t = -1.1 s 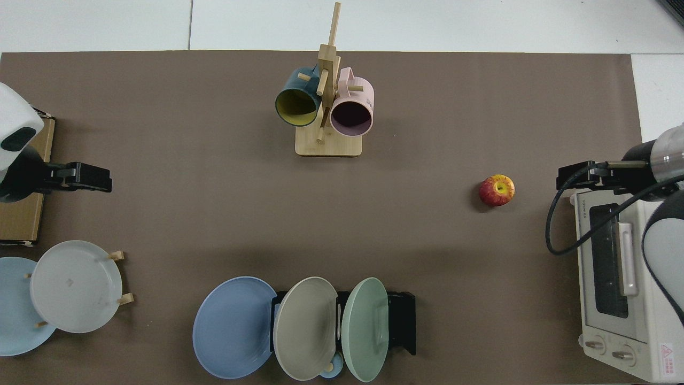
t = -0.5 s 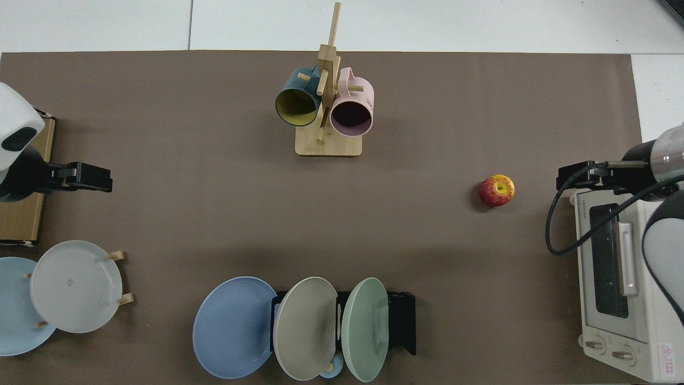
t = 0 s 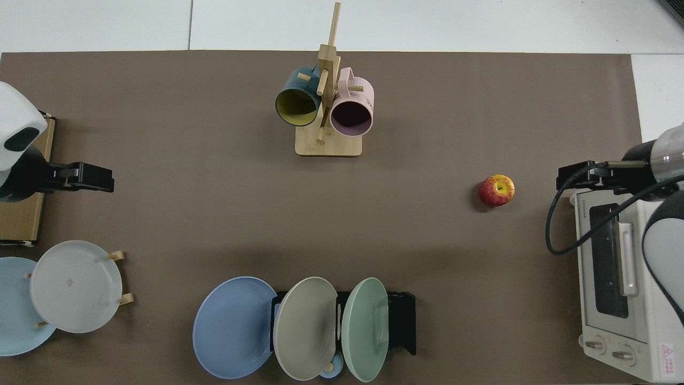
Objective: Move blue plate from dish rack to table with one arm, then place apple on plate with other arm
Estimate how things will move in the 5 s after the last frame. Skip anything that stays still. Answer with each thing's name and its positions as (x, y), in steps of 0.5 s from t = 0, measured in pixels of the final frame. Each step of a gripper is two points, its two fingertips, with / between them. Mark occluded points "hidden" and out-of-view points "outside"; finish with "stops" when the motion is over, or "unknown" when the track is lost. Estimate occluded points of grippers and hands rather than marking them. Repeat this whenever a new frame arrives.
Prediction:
blue plate: (235, 327) (235, 327) (235, 327) (235, 327) (235, 327) (233, 318) (229, 303) (207, 251) (232, 202) (286, 198) (323, 205)
red apple: (496, 190) (496, 190) (496, 190) (496, 190) (496, 190) hidden hidden hidden hidden (515, 177) (522, 176)
robot's left gripper: (110, 186)/(53, 188) (121, 193)/(64, 195) (195, 268)/(142, 267) (211, 297)/(161, 296) (218, 307)/(170, 304) (206, 306)/(188, 304) (199, 294)/(194, 293) (164, 244)/(159, 244) (186, 198)/(182, 198) (265, 201)/(262, 202) (288, 208)/(285, 209)
robot's right gripper: (616, 189)/(562, 185) (616, 189)/(562, 185) (609, 189)/(555, 186) (606, 179)/(553, 175) (555, 157)/(510, 154) (526, 167)/(486, 165) (508, 187)/(471, 187) (504, 194)/(476, 194) (511, 185)/(481, 185) (534, 173)/(500, 173) (538, 174)/(504, 174)

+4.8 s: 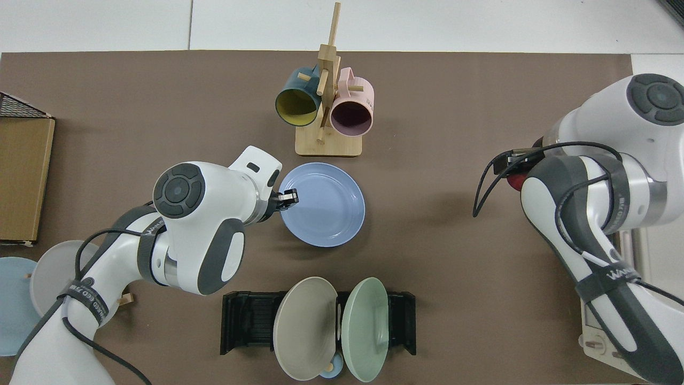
red apple: (523, 176) (521, 177) (490, 179) (435, 195) (397, 207) hidden (321, 230) stops
robot's left gripper: (286, 206)/(283, 207) (292, 204)/(284, 206) (284, 196)/(246, 205) (198, 199)/(149, 204) (119, 208)/(63, 208) (120, 209)/(63, 209) (120, 209)/(64, 209) (121, 209)/(65, 210) (121, 209)/(64, 210) (116, 209)/(59, 209) (115, 208)/(58, 209)
robot's right gripper: (538, 174)/(505, 174) (538, 174)/(504, 174) (520, 176)/(486, 174) (460, 187)/(426, 183) (381, 212)/(348, 207) (350, 225)/(321, 220) (341, 226)/(304, 220) (380, 182)/(340, 174) (495, 150)/(450, 146) (574, 171)/(529, 169) (610, 190)/(559, 189)

